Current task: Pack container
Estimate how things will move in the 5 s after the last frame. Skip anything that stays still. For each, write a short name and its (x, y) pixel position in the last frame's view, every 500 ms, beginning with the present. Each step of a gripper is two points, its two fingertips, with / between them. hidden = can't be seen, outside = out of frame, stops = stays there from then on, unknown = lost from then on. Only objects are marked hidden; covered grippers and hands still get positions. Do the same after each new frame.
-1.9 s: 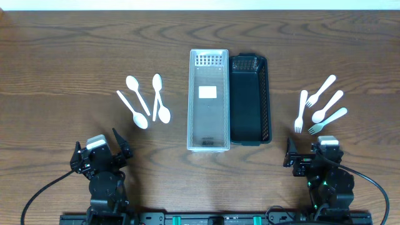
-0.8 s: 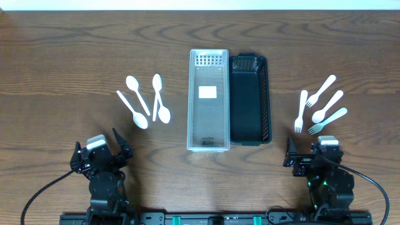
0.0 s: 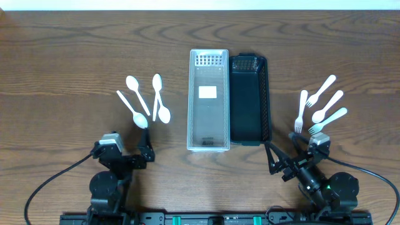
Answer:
pale teal plastic fork: (328, 121) (328, 121) (328, 121) (328, 121) (328, 121) (329, 123) (331, 126) (314, 113) (284, 89) (244, 103) (239, 105)
robot's left gripper: (114, 131)/(144, 129) (113, 122)/(145, 118) (118, 108)/(151, 104) (120, 114)/(152, 112) stops
robot's right gripper: (267, 143)/(290, 134) (277, 128)/(304, 129) (289, 85)/(321, 90) (329, 104)/(354, 121) (332, 113)/(348, 128) (330, 111)/(345, 125) (328, 119)/(339, 130) (332, 132)/(333, 133) (303, 79)/(304, 80) (243, 98)/(252, 100) (296, 69)/(319, 80)

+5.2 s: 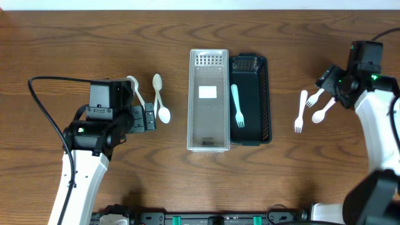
wide-handled white spoon: (327, 107) (327, 107) (327, 107) (329, 108) (329, 104) (304, 68) (252, 99) (246, 105) stops
white plastic fork: (321, 91) (321, 91) (321, 91) (321, 91) (321, 91) (321, 91) (321, 91) (321, 91) (321, 91) (322, 92) (308, 95)
robot's right gripper: (323, 79)/(344, 93) (324, 102)/(340, 115) (324, 105)/(336, 115) (324, 111)/(333, 118) (330, 120)/(330, 120) (294, 66)/(294, 66) (252, 97)/(258, 98) (290, 61)/(310, 68) (325, 78)/(337, 91) (317, 91)/(325, 102) (319, 105)/(320, 105)

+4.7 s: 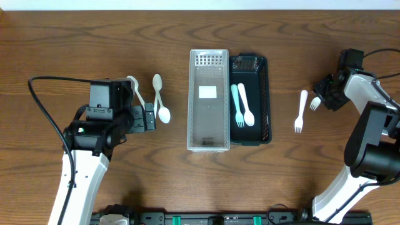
white plastic fork: (323, 92) (299, 97) (274, 101) (256, 104) stops
white plastic fork: (301, 111) (301, 111) (301, 111) (301, 111) (301, 111) (301, 111) (303, 112) (305, 108) (305, 83) (261, 85) (250, 99)
robot's right gripper: (318, 93)/(324, 101) (321, 106)/(322, 107) (291, 77)/(291, 77) (246, 102)/(267, 106) (303, 83)/(330, 94) (301, 107)/(324, 115) (296, 113)/(310, 119) (303, 117)/(303, 117) (301, 85)/(302, 85) (257, 93)/(257, 93) (246, 86)/(272, 90)

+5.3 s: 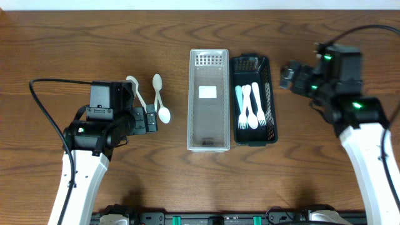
thin white plastic spoon: hidden (132, 110) (132, 110) (132, 110) (132, 111) (127, 115) (138, 98) (162, 101) (191, 113) (204, 118) (204, 118)
robot's left gripper: (123, 117)/(155, 114) (106, 112)/(137, 102) (101, 106)/(127, 90) (119, 114)/(140, 104) (124, 112)/(134, 107) (127, 116)/(127, 115) (131, 99)/(131, 98) (202, 93)/(203, 93) (167, 90)/(194, 94) (109, 85)/(132, 79) (120, 100)/(138, 95)
robot's right gripper: (285, 69)/(314, 79) (293, 79)/(322, 92) stops

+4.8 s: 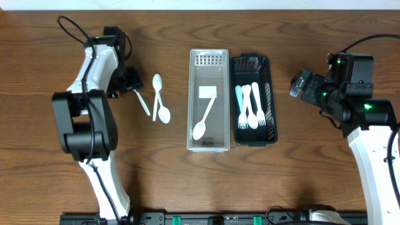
thin white plastic spoon: (138, 95) (138, 95) (138, 95) (139, 95) (139, 96) (138, 99) (137, 102) (149, 107) (181, 116) (206, 123) (206, 123)
robot's left gripper: (118, 97)/(136, 91) (121, 99)/(138, 94) (122, 87)/(138, 82) (139, 93)/(155, 89) (130, 92)/(146, 88) (127, 97)/(143, 92) (135, 99)/(136, 99) (141, 87)/(141, 87) (200, 95)/(200, 95) (189, 97)/(215, 101) (121, 87)/(152, 84)

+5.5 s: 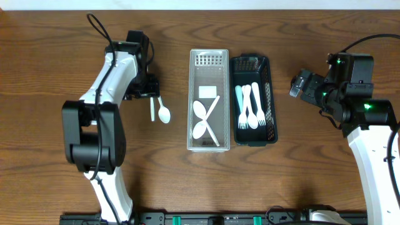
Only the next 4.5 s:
thin white plastic spoon: (152, 98) (152, 98) (152, 98) (175, 100) (199, 101) (214, 104) (216, 109) (218, 114) stops
robot's left gripper: (132, 98)/(153, 97) (136, 104)/(155, 104) (145, 100)/(156, 100) (148, 107)/(149, 107) (189, 78)/(190, 79) (202, 105)/(218, 109) (145, 72)/(177, 71) (138, 91)/(165, 91) (149, 96)/(172, 95) (149, 104)/(170, 103)

